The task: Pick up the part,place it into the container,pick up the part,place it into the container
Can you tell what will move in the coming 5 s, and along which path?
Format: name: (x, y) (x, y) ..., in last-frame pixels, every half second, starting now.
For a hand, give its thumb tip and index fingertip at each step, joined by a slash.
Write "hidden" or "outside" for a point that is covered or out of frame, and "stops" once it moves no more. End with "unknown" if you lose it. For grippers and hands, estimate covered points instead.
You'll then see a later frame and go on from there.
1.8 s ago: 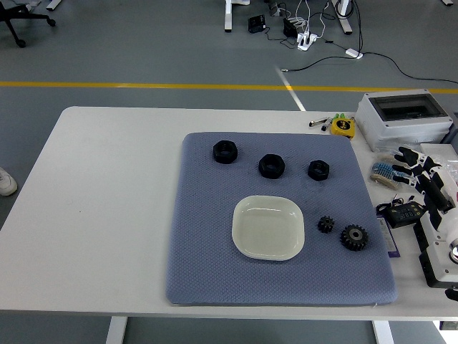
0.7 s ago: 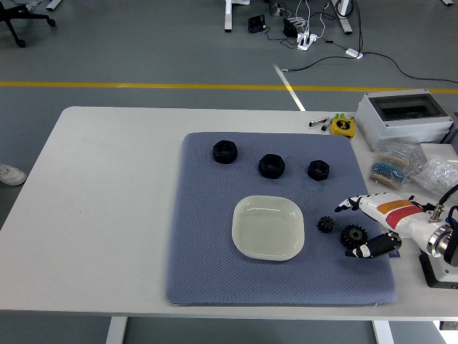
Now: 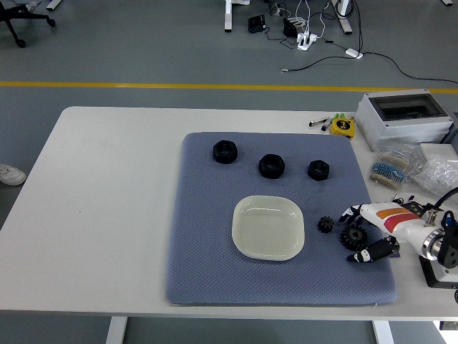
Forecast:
large black gear: (354, 237) (354, 236) (352, 229) (329, 215) (287, 215) (263, 231) (251, 239) stops
white and black robot hand: (347, 259)/(339, 221) (348, 253)/(344, 223) (348, 243)/(347, 218) (325, 230)/(323, 203) (284, 230)/(281, 203) (266, 241)/(258, 210) (278, 226)/(264, 178) (310, 220)/(302, 183) (321, 231)/(316, 200) (321, 235)/(321, 209) (320, 235)/(322, 215)

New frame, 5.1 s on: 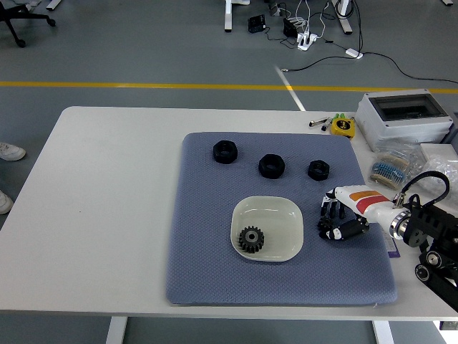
small black gear: (326, 224) (324, 222) (327, 210) (315, 195) (278, 214) (261, 227) (251, 235) stops
white and black robot hand: (320, 234)/(322, 216) (321, 232)/(318, 217) (323, 219)/(320, 204) (311, 205)/(308, 190) (276, 225)/(270, 210) (265, 238)/(254, 222) (250, 247)/(244, 229) (250, 242)/(242, 224) (252, 236)/(242, 219) (245, 198)/(243, 179) (300, 119)/(303, 92)

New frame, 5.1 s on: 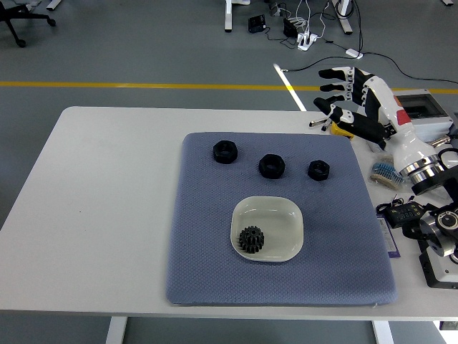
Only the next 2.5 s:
white and black robot hand: (314, 101)/(318, 73) (422, 83)/(405, 81) (417, 107)/(394, 111) (423, 124)/(403, 131) (428, 128)/(406, 134) (429, 129)/(404, 137)

